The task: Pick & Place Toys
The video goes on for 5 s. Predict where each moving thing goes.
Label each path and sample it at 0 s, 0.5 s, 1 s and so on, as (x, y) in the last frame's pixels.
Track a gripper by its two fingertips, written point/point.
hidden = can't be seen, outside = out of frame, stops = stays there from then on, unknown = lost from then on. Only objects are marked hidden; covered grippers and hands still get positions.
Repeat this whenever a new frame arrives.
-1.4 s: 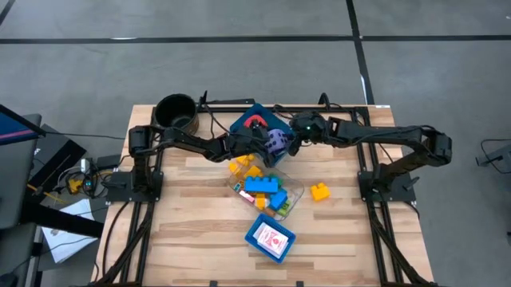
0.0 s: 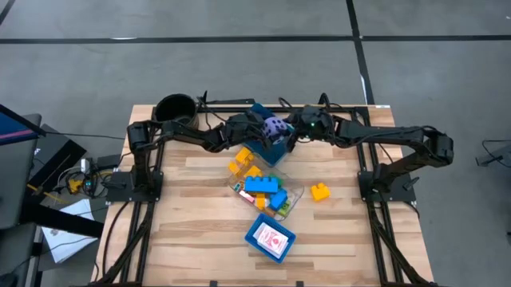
robot's left gripper: (272, 117)/(282, 133) (271, 118)/(281, 133) (275, 121)/(283, 137) (275, 120)/(284, 136) (275, 133)/(280, 153) (245, 134)/(250, 157) (227, 131)/(230, 156) stops
robot's right gripper: (277, 129)/(282, 121) (277, 129)/(282, 122) (281, 131)/(286, 124) (281, 130)/(286, 122) (293, 146)/(297, 137) (295, 146)/(303, 134) (302, 182)/(308, 167) (316, 192)/(321, 176) (323, 196)/(325, 180) (323, 197)/(325, 181) (319, 199)/(320, 184)

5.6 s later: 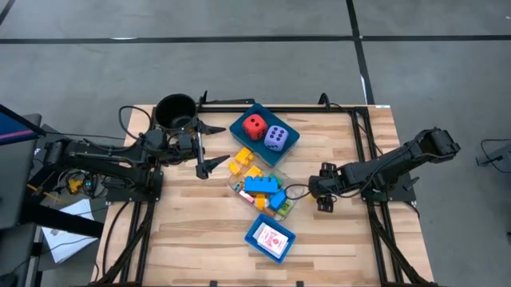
small yellow block: (318, 192) (315, 191) (317, 191) (318, 186) (316, 175) (305, 173) (294, 182) (290, 184) (289, 186) (286, 192) (285, 193)
robot's right gripper: (317, 197)/(318, 182) (314, 195)/(316, 180) (315, 196)/(318, 183) (316, 196)/(318, 184) (312, 177)/(316, 165) (299, 180)/(303, 167) (289, 190)/(292, 177) (286, 191)/(289, 178) (285, 194)/(288, 180) stops

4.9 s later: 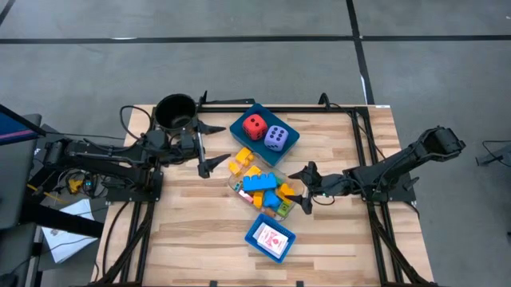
long yellow block: (241, 162) (241, 162) (241, 162) (241, 162) (241, 162) (241, 162) (241, 162) (242, 161) (236, 169) (219, 190) (212, 199)
robot's left gripper: (227, 129)/(231, 153) (223, 125)/(232, 146) (215, 144)/(222, 162) (211, 141)/(218, 150) (225, 152)/(225, 152) (240, 154)/(240, 154) (241, 159)/(241, 159) (244, 159)/(244, 159) (233, 165)/(233, 165) (214, 192)/(214, 192) (219, 180)/(219, 180)
robot's right gripper: (285, 196)/(288, 178) (285, 197)/(288, 179) (289, 203)/(291, 183) (292, 204)/(292, 184) (292, 204)/(292, 184) (293, 205)/(293, 185) (293, 206)/(293, 186) (293, 206)/(293, 186) (294, 207)/(294, 186) (294, 207)/(294, 187) (289, 185)/(294, 168)

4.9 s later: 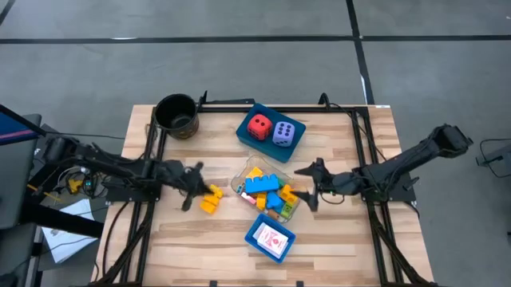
robot's left gripper: (214, 196)/(214, 196) (224, 143)/(224, 143) (231, 149)/(231, 149) (228, 153)/(228, 153) stops
robot's right gripper: (290, 192)/(294, 174) (293, 158)/(305, 148) (294, 155)/(299, 150) (286, 148)/(286, 147) (284, 154)/(284, 154) (283, 166)/(283, 166) (282, 158)/(282, 158) (268, 168)/(268, 168) (261, 170)/(261, 170) (260, 163)/(260, 163) (256, 154)/(256, 154)

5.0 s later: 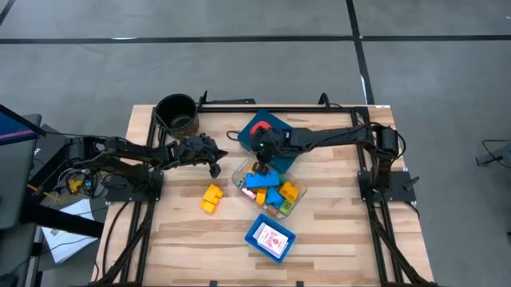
robot's right gripper: (256, 154)/(256, 154) (268, 177)/(268, 177) (285, 184)/(285, 184) (281, 170)/(281, 170) (278, 169)/(278, 169) (273, 197)/(273, 197) (274, 263)/(274, 263) (267, 271)/(267, 271) (267, 273)/(267, 273) (271, 263)/(271, 263) (271, 252)/(271, 252)

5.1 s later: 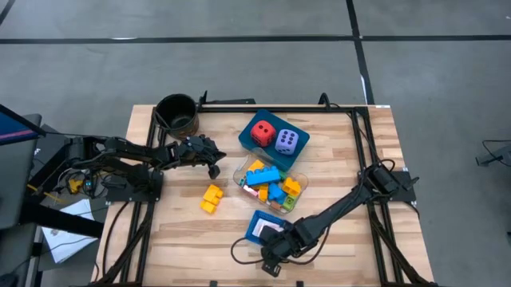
robot's left gripper: (226, 155)/(226, 155) (226, 155)/(226, 155) (226, 155)/(226, 155) (226, 155)/(226, 155) (224, 155)/(224, 155) (214, 155)/(215, 156) (216, 171)/(216, 188) (218, 170)/(220, 189) (207, 179)/(220, 193) (207, 186)/(220, 200) (207, 189)/(220, 204)
robot's right gripper: (270, 251)/(270, 251) (264, 251)/(264, 251) (265, 242)/(265, 242) (264, 238)/(264, 238) (260, 235)/(260, 235) (284, 203)/(285, 201) (288, 192)/(297, 181) (292, 189)/(301, 175) (296, 197)/(304, 183) stops

